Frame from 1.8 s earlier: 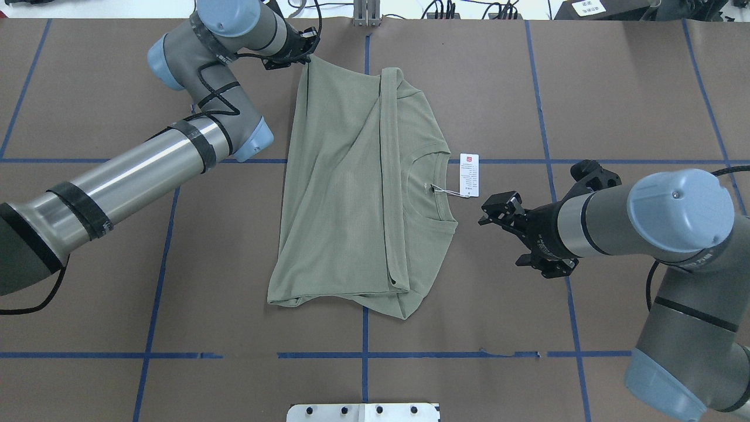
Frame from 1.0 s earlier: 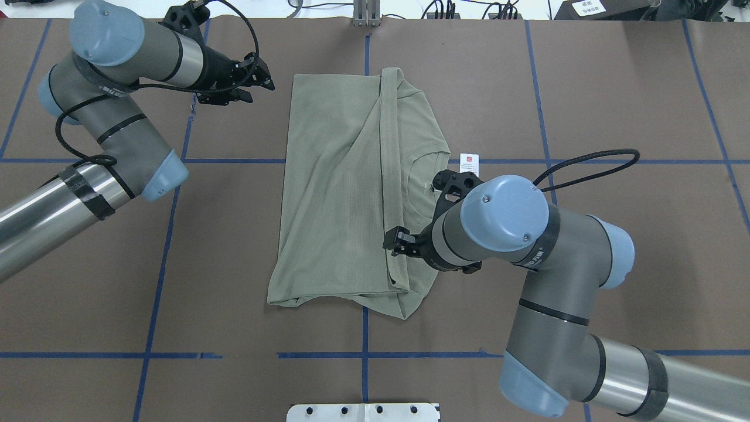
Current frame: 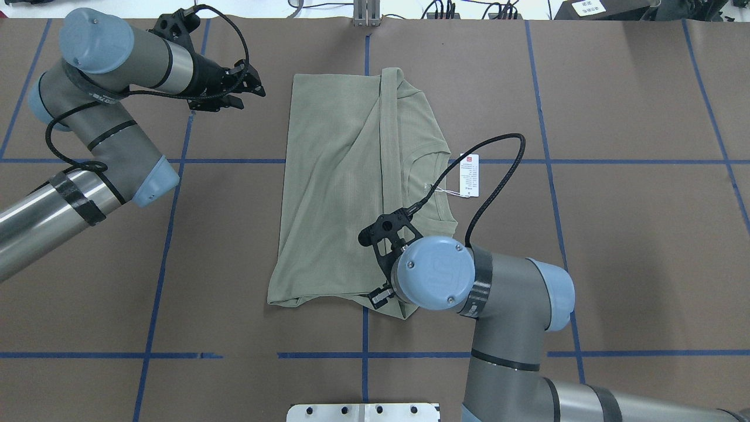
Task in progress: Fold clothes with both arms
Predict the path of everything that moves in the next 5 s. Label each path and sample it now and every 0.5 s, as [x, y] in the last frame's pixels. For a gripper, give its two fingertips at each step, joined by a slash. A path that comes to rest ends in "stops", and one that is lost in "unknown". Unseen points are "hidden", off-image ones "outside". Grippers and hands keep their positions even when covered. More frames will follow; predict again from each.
robot's right gripper: [388, 293]/[411, 279] [390, 298]/[406, 286] [392, 290]/[403, 281] [390, 286]/[399, 279] [398, 272]/[398, 272] [448, 287]/[448, 287] [454, 308]/[458, 306] [427, 316]/[467, 304] [411, 304]/[457, 318] [405, 284]/[441, 315] [396, 267]/[428, 299]

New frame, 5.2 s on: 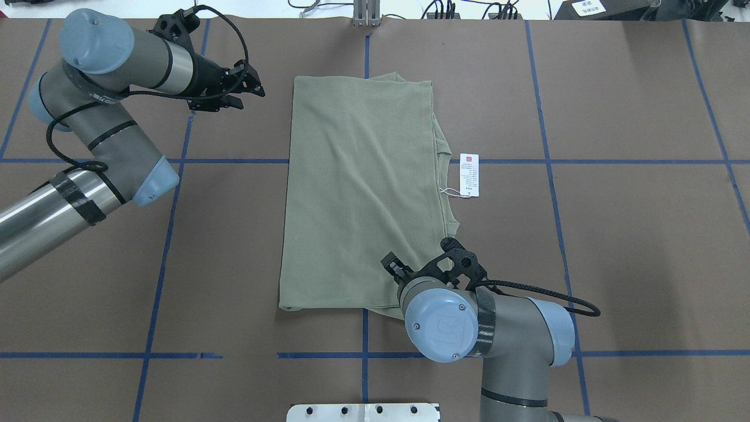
robot's left gripper: [243, 105]/[263, 93] [244, 105]/[263, 93] [243, 104]/[263, 93] [242, 104]/[262, 93] [237, 108]/[256, 95] [233, 144]/[251, 128] [256, 231]/[274, 214] [275, 296]/[293, 280] [278, 304]/[293, 290] [285, 309]/[293, 302] [289, 314]/[300, 305]
robot's right gripper: [397, 268]/[427, 299] [399, 274]/[428, 304] [405, 281]/[420, 298] [406, 280]/[408, 282] [407, 272]/[409, 275] [411, 281]/[413, 283] [413, 288]/[415, 291] stops

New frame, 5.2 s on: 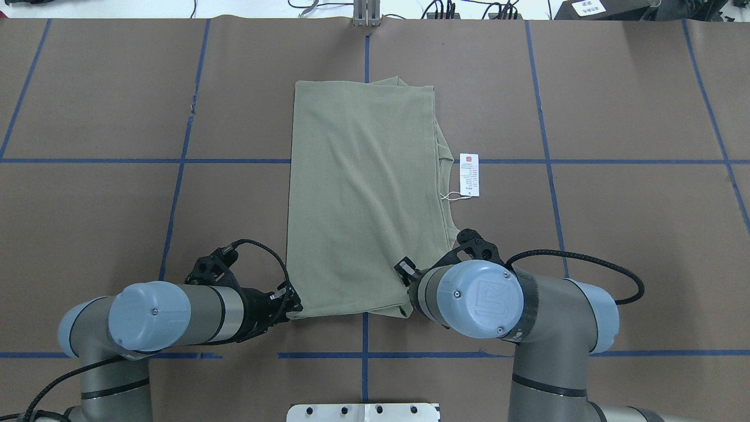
olive green shirt: [368, 198] [369, 199] [375, 219] [381, 234] [379, 192] [377, 187] [378, 183] [378, 179] stops
robot's left gripper: [289, 315]/[300, 305] [295, 311]/[296, 310] [303, 311]/[304, 310] [302, 267]/[303, 266] [294, 184]/[295, 183] [297, 149]/[298, 148] [301, 124]/[302, 123] [280, 103]/[294, 91] [256, 83]/[273, 70] [226, 83]/[243, 72] [206, 88]/[223, 78]
robot's right gripper: [413, 290]/[415, 293] [414, 291]/[417, 294] [421, 317]/[424, 320] [442, 290]/[445, 294] [436, 214]/[439, 217] [417, 166]/[420, 169] [412, 141]/[414, 143] [414, 122]/[430, 130] [453, 67]/[491, 79] [417, 94]/[456, 108] [374, 134]/[411, 149]

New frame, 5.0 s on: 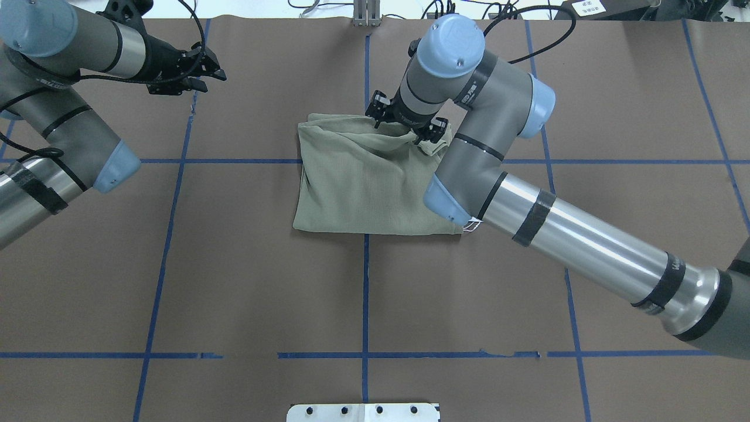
robot's left gripper: [206, 88]/[224, 78] [201, 87]/[218, 76] [203, 84]/[221, 73] [203, 83]/[221, 72] [188, 81]/[206, 71] [92, 83]/[111, 81] outside outside outside outside outside
robot's right gripper: [376, 130]/[413, 145] [382, 176]/[386, 177] [412, 132]/[412, 132] [455, 89]/[455, 89] [495, 81]/[495, 81] [613, 82]/[621, 84] [701, 111]/[739, 114] outside outside outside outside

